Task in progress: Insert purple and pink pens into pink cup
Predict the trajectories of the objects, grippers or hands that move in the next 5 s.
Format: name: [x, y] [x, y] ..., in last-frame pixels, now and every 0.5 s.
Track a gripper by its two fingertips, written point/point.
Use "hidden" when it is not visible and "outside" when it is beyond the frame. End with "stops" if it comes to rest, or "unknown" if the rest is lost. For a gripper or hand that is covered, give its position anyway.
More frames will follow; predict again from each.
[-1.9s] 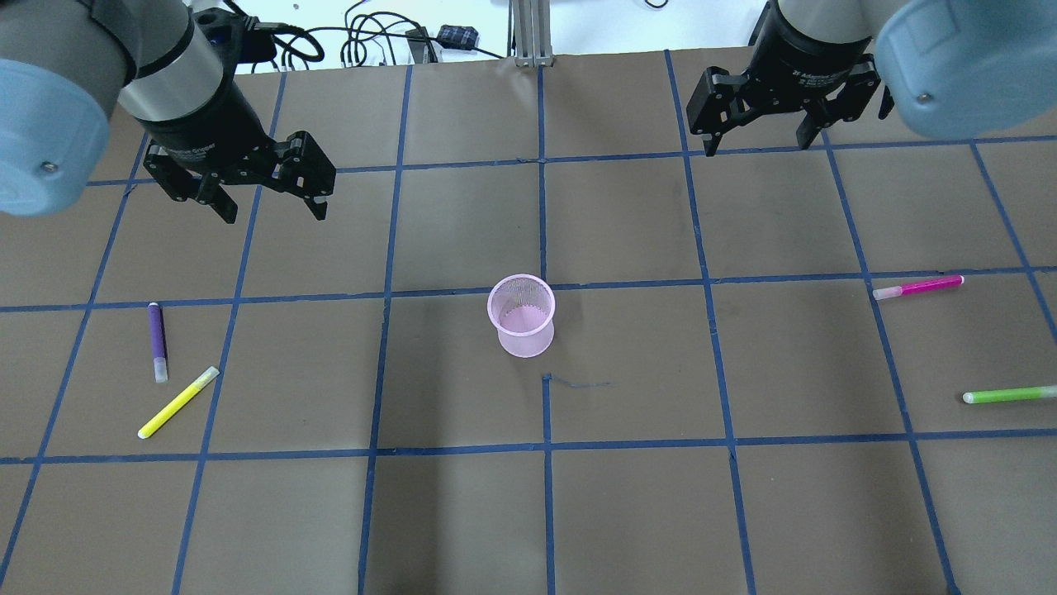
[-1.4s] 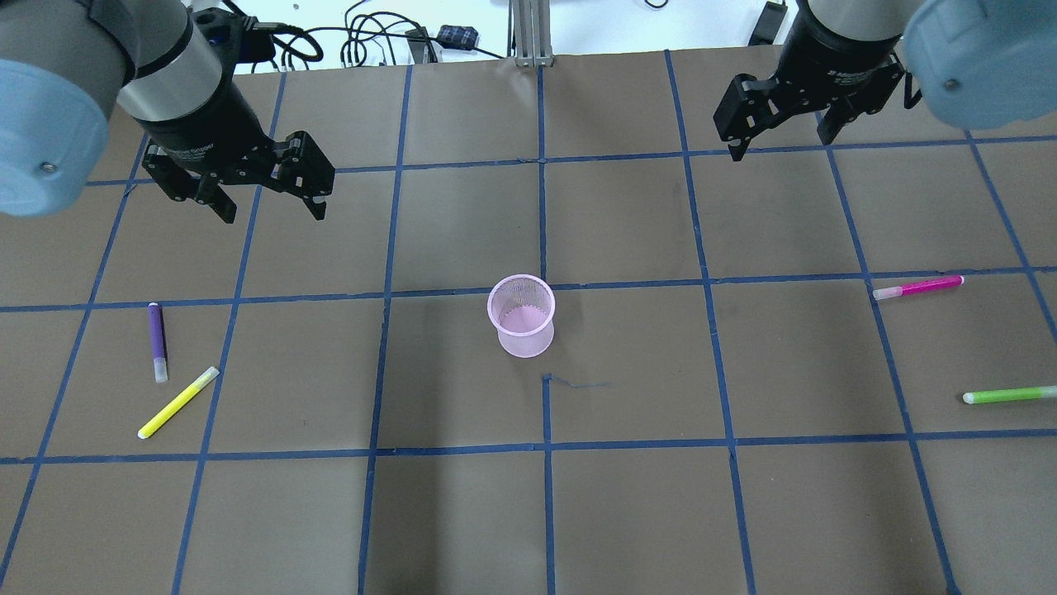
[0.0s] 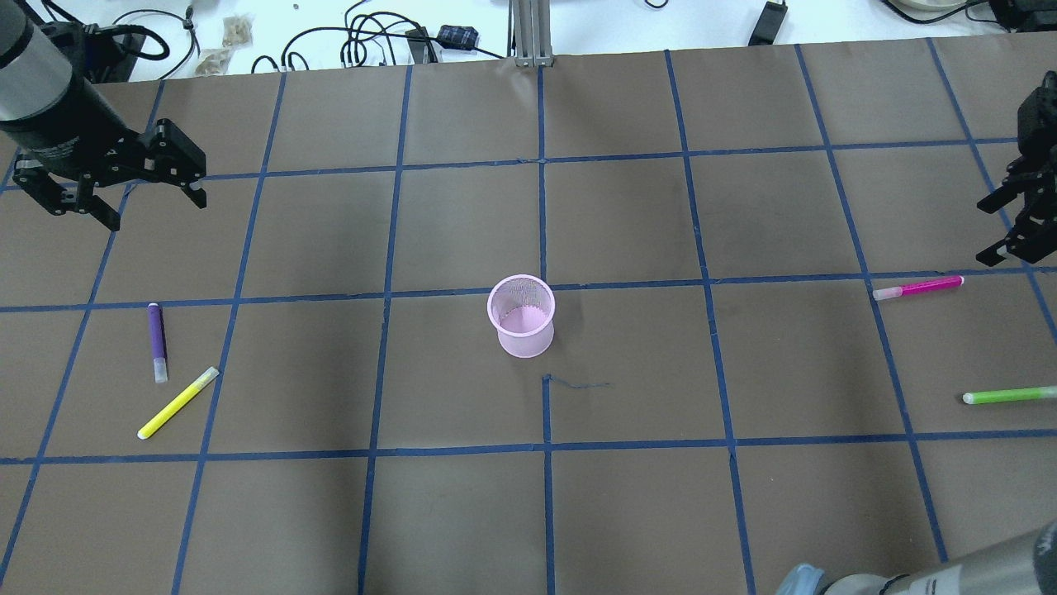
purple pen: [157, 342] [157, 342] [157, 342] [157, 342] [157, 342] [157, 342] [157, 342] [157, 342] [158, 341] [150, 328] [128, 304]
pink pen: [918, 288] [918, 288] [918, 288] [918, 288] [918, 288] [920, 283] [918, 270] [870, 232] [780, 206] [690, 216] [601, 242]
robot's left gripper: [125, 224]/[205, 203] [74, 243]/[148, 215] [65, 279]/[130, 247] [102, 312]/[160, 281] [107, 319]/[163, 289] [118, 324]/[171, 295] [124, 325]/[176, 297] [134, 326]/[177, 304] [146, 323]/[170, 311] [149, 318]/[159, 313] [112, 280]/[123, 275]
robot's right gripper: [984, 257]/[986, 209] [968, 281]/[949, 228] [951, 297]/[930, 248] [945, 300]/[926, 257] [936, 296]/[924, 267] [931, 288]/[926, 276] [939, 275]/[935, 265] [904, 234]/[901, 223] [799, 211]/[798, 200] [699, 220]/[698, 208] [611, 247]/[612, 235]

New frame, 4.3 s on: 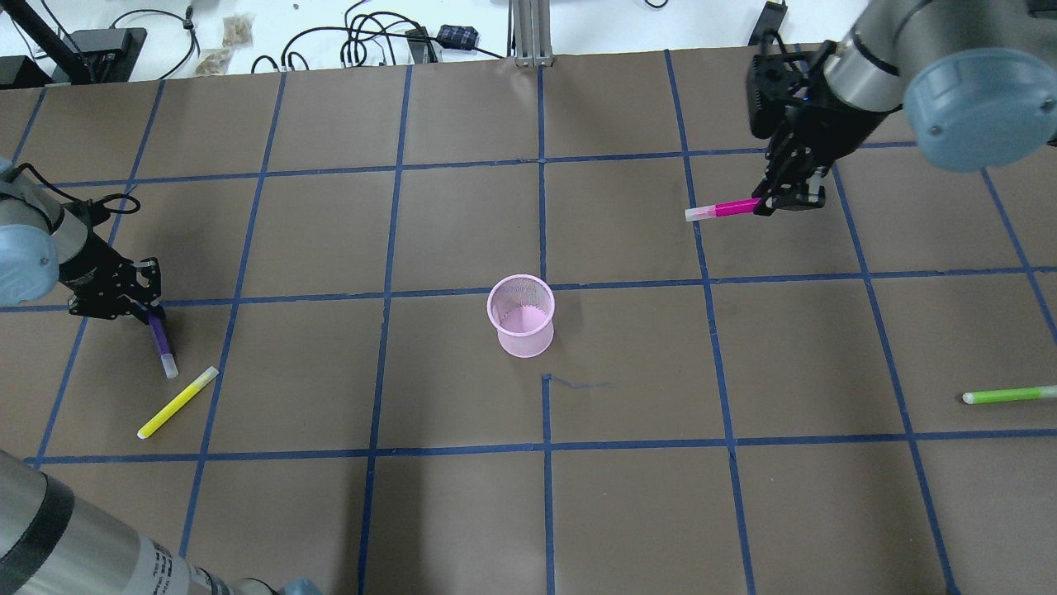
purple pen: [160, 339] [139, 316] [114, 290] [115, 275] [119, 271] [149, 238] [216, 201] [325, 193] [419, 216] [491, 245] [510, 268]
pink pen: [735, 208] [639, 225] [559, 264] [535, 292] [534, 307] [527, 312] stops
robot's left gripper: [152, 320]/[162, 315] [133, 299]/[144, 294] [100, 265]/[112, 260] [107, 249]/[118, 245] [110, 244]/[122, 240] [134, 214]/[146, 210] [204, 162]/[217, 159] [311, 155]/[323, 151] [412, 176]/[424, 172] [471, 206]/[483, 202] [487, 229]/[499, 224]
robot's right gripper: [744, 213]/[743, 201] [652, 228]/[652, 216] [578, 267]/[578, 254] [553, 291]/[553, 279] [546, 302]/[546, 282] [576, 271]/[582, 210] [707, 194]/[736, 125] [750, 169]/[813, 116] [724, 156]/[808, 136] [720, 151]/[809, 151] [720, 152]/[809, 153]

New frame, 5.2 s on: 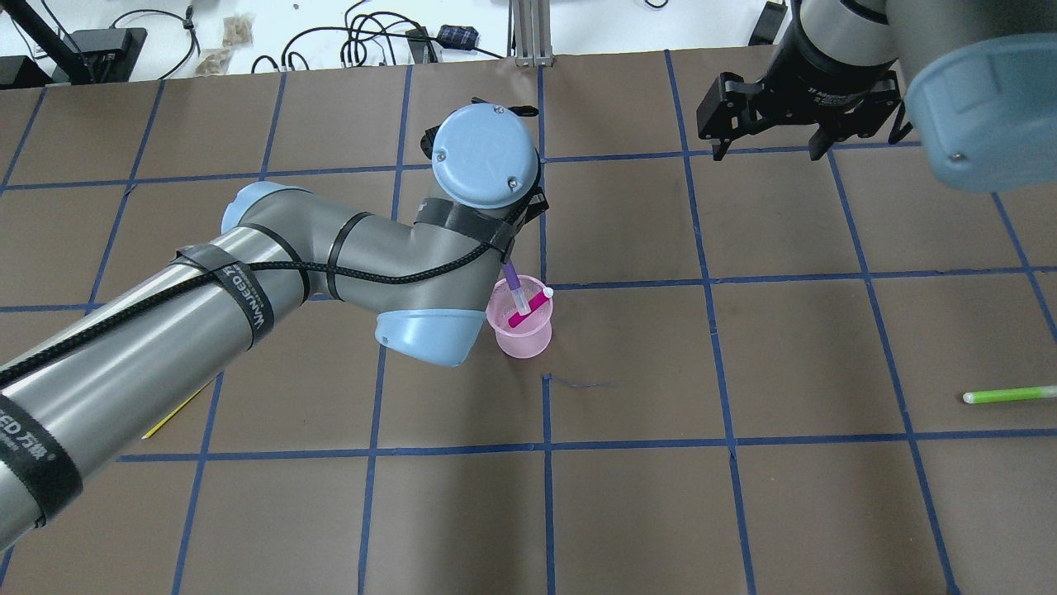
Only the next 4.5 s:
purple pen: [512, 276] [512, 282] [512, 286] [513, 291] [512, 300] stops
robot's left gripper: [488, 234]/[499, 229] [489, 240]/[500, 236] [490, 246]/[500, 242] [480, 250]/[508, 239] [465, 252]/[525, 229] [432, 223]/[495, 205] [347, 186]/[420, 178] [270, 185]/[351, 183] [213, 207]/[295, 205] [211, 232]/[293, 229]

